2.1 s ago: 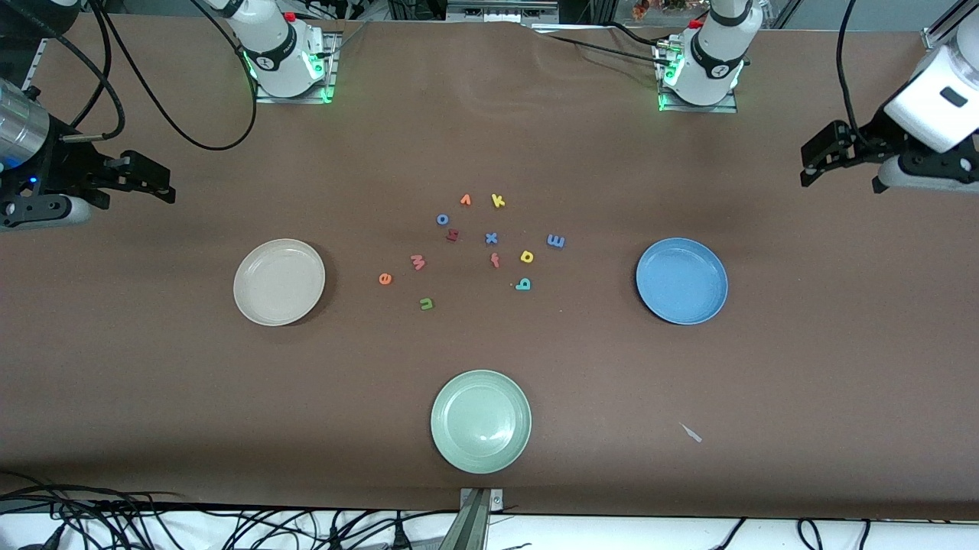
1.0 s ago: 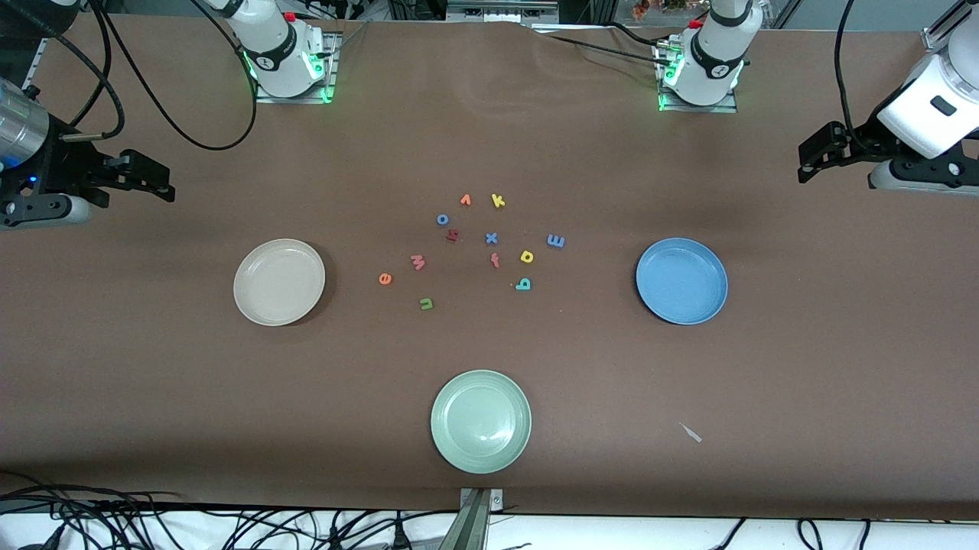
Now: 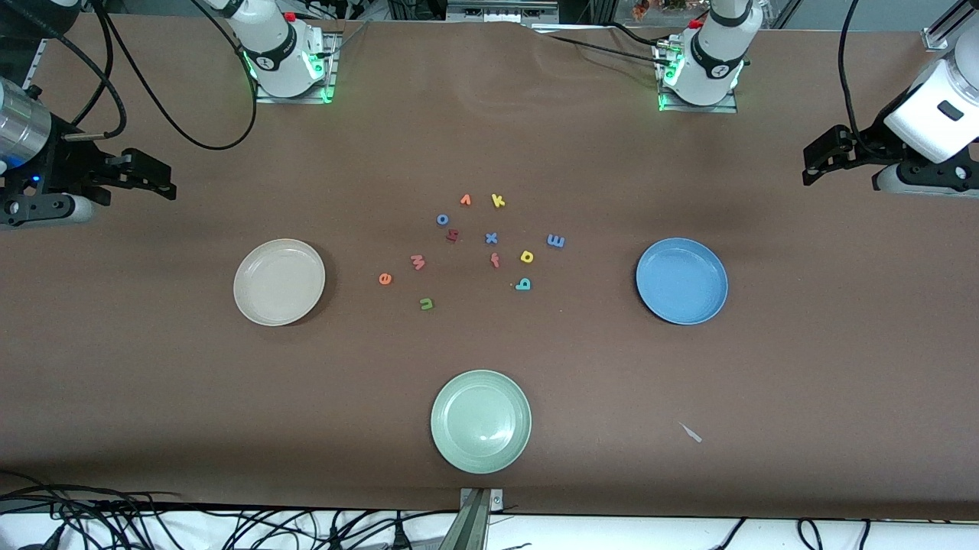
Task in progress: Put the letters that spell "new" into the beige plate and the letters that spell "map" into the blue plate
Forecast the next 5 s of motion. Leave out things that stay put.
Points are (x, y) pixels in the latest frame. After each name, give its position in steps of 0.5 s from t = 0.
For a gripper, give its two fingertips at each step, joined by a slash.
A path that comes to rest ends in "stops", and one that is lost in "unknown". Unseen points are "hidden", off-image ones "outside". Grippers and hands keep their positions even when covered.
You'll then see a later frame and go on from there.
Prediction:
robot's left gripper: (806, 179)/(870, 183) (805, 180)/(869, 184) (805, 180)/(869, 185) (804, 182)/(868, 186) (804, 183)/(867, 187) (802, 185)/(865, 189) (802, 185)/(865, 190) (800, 187)/(863, 191) (745, 210)/(802, 218) (620, 253)/(666, 249) (557, 264)/(590, 238)
robot's right gripper: (113, 199)/(172, 194) (113, 199)/(172, 194) (113, 199)/(173, 194) (115, 201)/(175, 195) (117, 201)/(177, 195) (120, 201)/(180, 195) (131, 205)/(190, 197) (219, 226)/(274, 219) (278, 251)/(330, 248) (322, 273)/(369, 272) (350, 286)/(392, 286)

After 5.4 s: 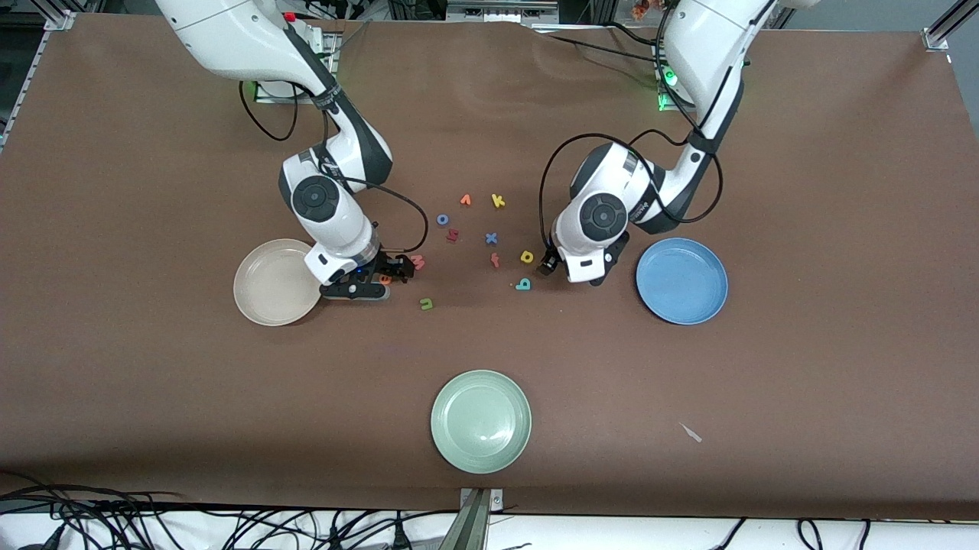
orange letter e: (385, 278) (385, 278) (385, 278) (385, 278) (385, 278) (383, 279) (326, 289) (309, 269) stops
robot's left gripper: (544, 261)/(564, 229) (545, 249)/(556, 229) (548, 244)/(553, 235) (565, 243)/(571, 234) (641, 272)/(649, 264) (659, 282)/(672, 269) (626, 286)/(654, 256) (540, 264)/(567, 236) (522, 268)/(543, 245) (519, 261)/(536, 244) (518, 258)/(525, 251)
robot's right gripper: (365, 279)/(404, 280) (370, 277)/(407, 278) (365, 275)/(401, 276) (369, 277)/(396, 277) (376, 278)/(393, 278) (377, 279)/(388, 280) (316, 286)/(329, 285) (297, 270)/(309, 269) (286, 267)/(312, 265) (330, 261)/(357, 261) (387, 259)/(414, 261)

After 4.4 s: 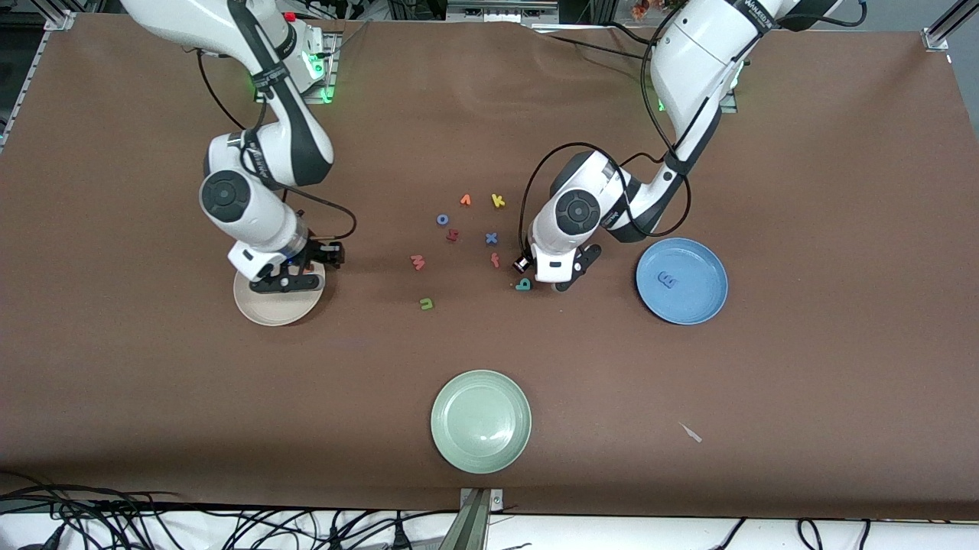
robot's left gripper: (520, 263)/(538, 245) (519, 260)/(528, 250) (524, 263)/(531, 256) (600, 268)/(611, 262) (672, 273)/(684, 271) (690, 268)/(701, 268) (672, 265)/(703, 266) (627, 263)/(666, 259) (564, 264)/(600, 246) (531, 284)/(558, 254) (533, 290)/(552, 261)
robot's right gripper: (310, 266)/(338, 264) (380, 257)/(406, 259) (391, 261)/(426, 260) (400, 263)/(433, 255) (404, 264)/(435, 256) (412, 264)/(430, 259) (400, 269)/(411, 266) (320, 270)/(333, 267) (270, 265)/(283, 261) (279, 269)/(303, 261) (344, 284)/(372, 278)

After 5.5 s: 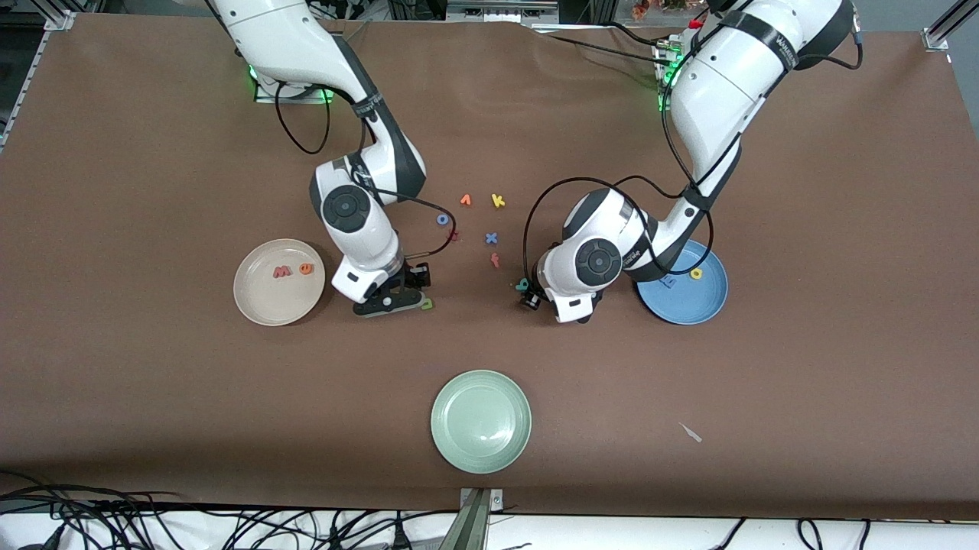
green letter n: (427, 304) hidden hidden hidden hidden hidden hidden hidden (252, 289) stops
robot's left gripper: (524, 294)/(539, 266) (510, 297)/(524, 269) (513, 293)/(524, 272) (520, 287)/(523, 281) (537, 289)/(540, 283) (529, 291)/(540, 273) (530, 294)/(541, 277) (532, 292)/(538, 282) (561, 290)/(568, 281) (633, 287)/(643, 280) (678, 283)/(694, 277)
robot's right gripper: (390, 298)/(419, 292) (408, 302)/(437, 296) (413, 304)/(441, 298) (417, 306)/(433, 302) (413, 308)/(424, 306) (347, 306)/(359, 302) (280, 286)/(292, 283) (240, 287)/(261, 281) (239, 289)/(262, 282) (240, 286)/(270, 280) (197, 270)/(251, 258)

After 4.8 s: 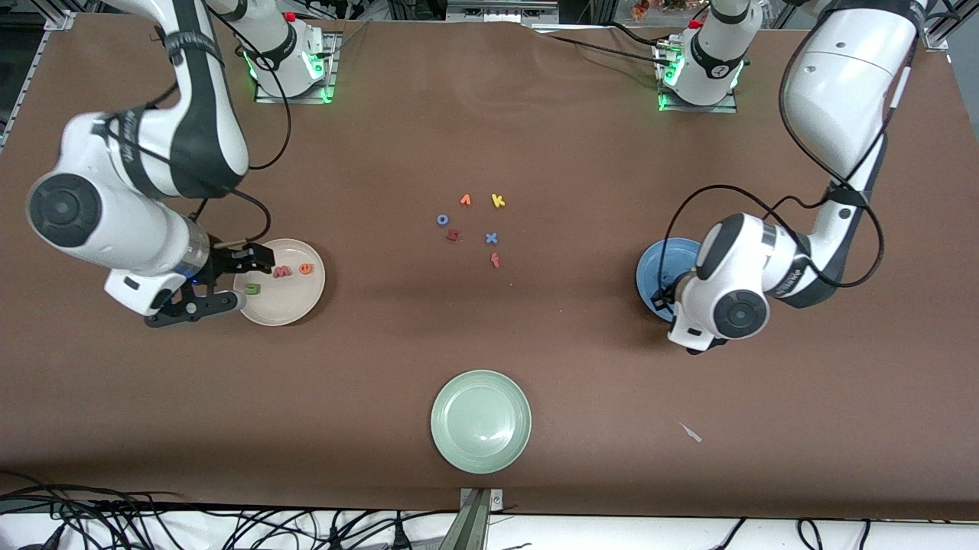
robot's left gripper: (669, 285)/(680, 280) (680, 287)/(714, 280) (686, 265)/(736, 262) (754, 216)/(816, 226) (785, 220)/(846, 228) (790, 199)/(852, 206) stops
robot's right gripper: (215, 279)/(264, 268) (186, 259)/(242, 250) (132, 215)/(186, 209) (132, 207)/(188, 199) (129, 207)/(186, 199) stops

